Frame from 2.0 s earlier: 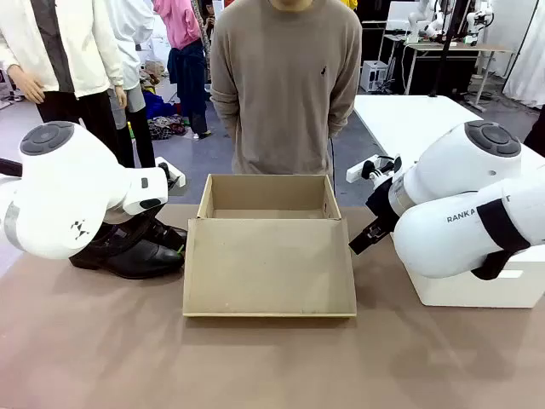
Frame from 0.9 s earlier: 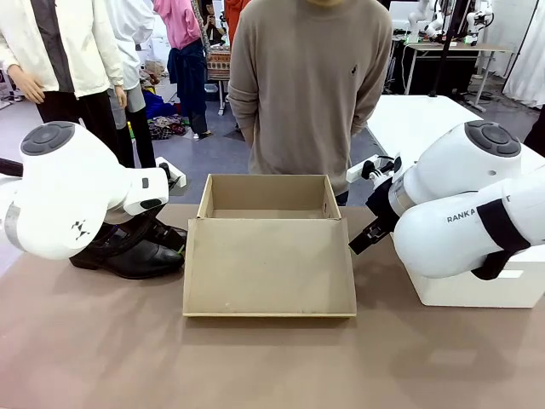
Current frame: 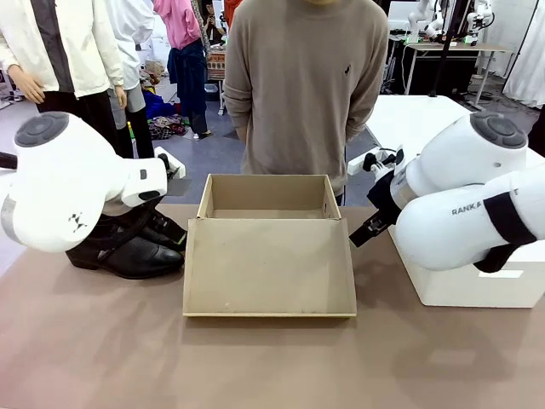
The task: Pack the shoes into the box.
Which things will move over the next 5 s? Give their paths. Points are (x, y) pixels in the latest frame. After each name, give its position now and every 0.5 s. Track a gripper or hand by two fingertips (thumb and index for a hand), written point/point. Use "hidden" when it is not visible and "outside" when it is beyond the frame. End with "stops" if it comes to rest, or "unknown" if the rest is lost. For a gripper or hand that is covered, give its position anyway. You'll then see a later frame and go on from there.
white tissue paper: hidden hidden hidden hidden hidden hidden (471, 231) (470, 206) (446, 140) (334, 95) (267, 175)
hand on the left: outside outside outside outside (232, 194)/(227, 204) (230, 194)/(224, 204) (228, 194)/(222, 204) (236, 181)/(230, 192) (265, 128)/(264, 147) (234, 54)/(242, 110) (219, 147)/(209, 153)
hand on the right: outside outside outside outside (337, 198)/(342, 205) (397, 167)/(414, 169) (435, 203)/(452, 203) (445, 162)/(455, 164) (397, 68)/(407, 59) (260, 49)/(255, 41) (285, 147)/(289, 156)
robot's left gripper: (180, 240)/(152, 222) (165, 204)/(140, 181) (147, 188)/(131, 163) (132, 191)/(122, 167) stops
robot's right gripper: (382, 223)/(354, 242) (390, 189)/(366, 209) (422, 166)/(410, 187) (428, 168)/(420, 188) stops

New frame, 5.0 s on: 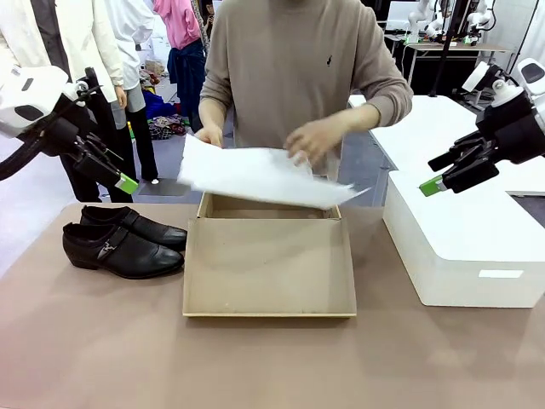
white tissue paper: (267, 175) (258, 217) (257, 218) (267, 207) (266, 149) (265, 169) (265, 177) (266, 178) (267, 188) (270, 209) (274, 233)
hand on the left: (219, 147)/(209, 153) (230, 170)/(221, 177) (230, 173)/(221, 179) (234, 170)/(227, 176) (161, 112)/(169, 130) (207, 153)/(209, 164) (253, 175)/(255, 182) (250, 162)/(253, 173) (249, 200)/(247, 220) (247, 243)/(245, 267) (246, 234)/(238, 258)
hand on the right: (285, 147)/(289, 156) (292, 234)/(303, 258) (288, 243)/(297, 262) (289, 160)/(293, 171) (283, 92)/(278, 105) (278, 120)/(275, 130) (276, 132)/(273, 142) (279, 135)/(276, 144) (280, 145)/(278, 155) (293, 167)/(308, 178) (318, 217)/(328, 229)
robot's left gripper: (133, 190)/(121, 166) (133, 190)/(121, 166) (133, 190)/(121, 166) (133, 190)/(121, 166) (124, 184)/(120, 158) (95, 177)/(104, 150) (88, 180)/(102, 154) (87, 182)/(102, 158) (87, 181)/(102, 157) (88, 182)/(103, 157) (90, 185)/(103, 161)

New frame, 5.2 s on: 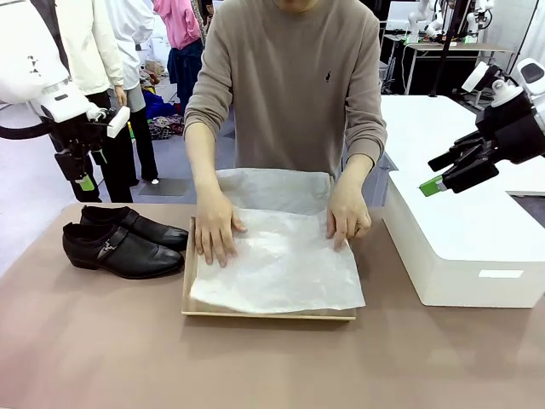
hand on the left: (245, 230)/(235, 255) (243, 227)/(222, 240) (249, 213)/(232, 228) (255, 199)/(242, 216) (255, 187)/(248, 204) (243, 168)/(243, 182) (218, 107)/(221, 124) (218, 140)/(223, 152) outside outside outside
hand on the right: (329, 237)/(336, 249) (326, 239)/(326, 256) (310, 225)/(313, 240) (295, 211)/(301, 224) (290, 195)/(293, 206) (299, 173)/(297, 185) (304, 145)/(309, 157) (337, 198)/(342, 205) outside outside outside
robot's left gripper: (89, 189)/(103, 166) (88, 196)/(102, 174) (89, 196)/(103, 175) (89, 196)/(103, 175) (90, 199)/(103, 177) (97, 204)/(109, 183) (101, 206)/(111, 186) (104, 212)/(113, 193) (106, 215)/(115, 196) (108, 221)/(117, 202) (111, 226)/(121, 208)

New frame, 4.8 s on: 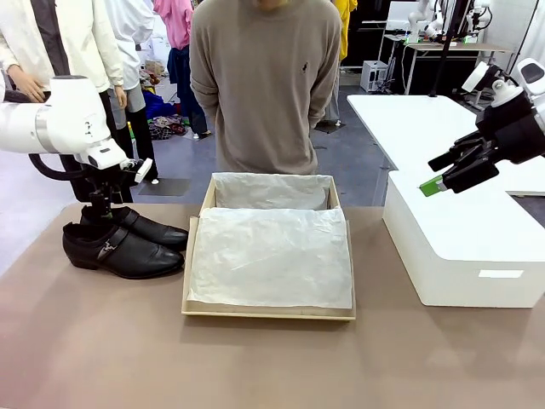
black leather shoe: (134, 228) (134, 228) (134, 228) (134, 228) (129, 218) (125, 196) (120, 173) (129, 155) (168, 152) (177, 156) (181, 156)
robot's left gripper: (110, 224)/(120, 205) (113, 228)/(120, 215) (114, 226)/(117, 222) (115, 223)/(116, 222) (109, 212)/(109, 211) (99, 183)/(99, 182) (96, 162)/(97, 161) (106, 147)/(107, 146) (143, 144)/(143, 144) (151, 149)/(151, 148) (151, 149)/(152, 148)

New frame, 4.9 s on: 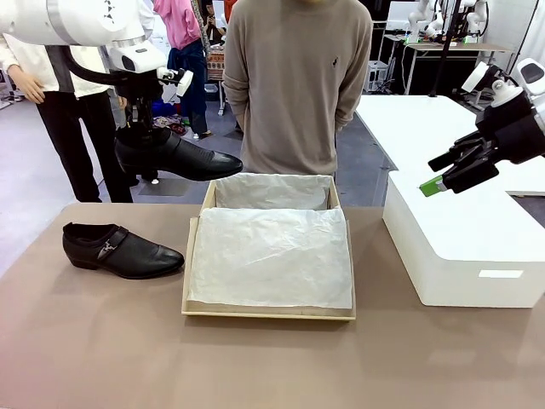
black leather shoe: (177, 156) (196, 157) (237, 160) (250, 169) (263, 178) (268, 185) (266, 190) (265, 194) (264, 199) (263, 204) (262, 209)
robot's left gripper: (151, 149)/(151, 148) (172, 150)/(172, 149) (209, 155)/(209, 154) (227, 161)/(227, 161) (237, 171)/(237, 170) (243, 178)/(243, 177) (240, 184)/(240, 183) (241, 189)/(241, 188) (243, 194)/(243, 191) (242, 192)/(242, 181) (228, 171)/(229, 154)

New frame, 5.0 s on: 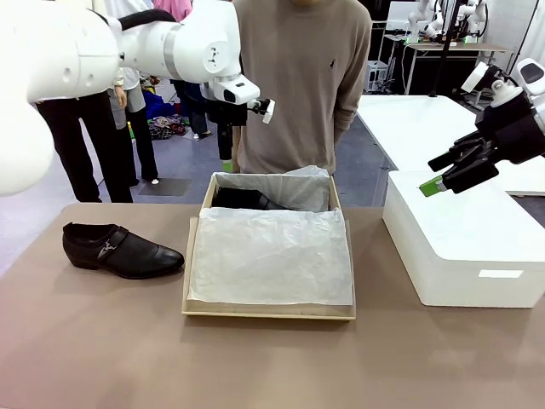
hand on the left: outside (250, 141)/(255, 153) (268, 135)/(275, 145) (263, 138)/(270, 148) (247, 157)/(251, 168) (239, 182)/(235, 190) (243, 185)/(236, 192) (247, 189)/(238, 197) (246, 198)/(238, 206) (241, 199)/(236, 206) (228, 171)/(220, 180)
hand on the right: outside (310, 141)/(316, 147) (290, 136)/(295, 145) (290, 138)/(293, 146) (271, 159)/(279, 165) (255, 184)/(258, 201) (255, 195)/(261, 209) (267, 199)/(276, 210) (271, 198)/(278, 211) (281, 179)/(277, 203) (304, 164)/(304, 177)
robot's left gripper: (228, 171)/(229, 154) (223, 171)/(226, 154) (224, 172)/(227, 155) (223, 170)/(226, 153) (195, 152)/(198, 133) (142, 164)/(149, 143) (99, 181)/(117, 160) (96, 185)/(116, 164) stops

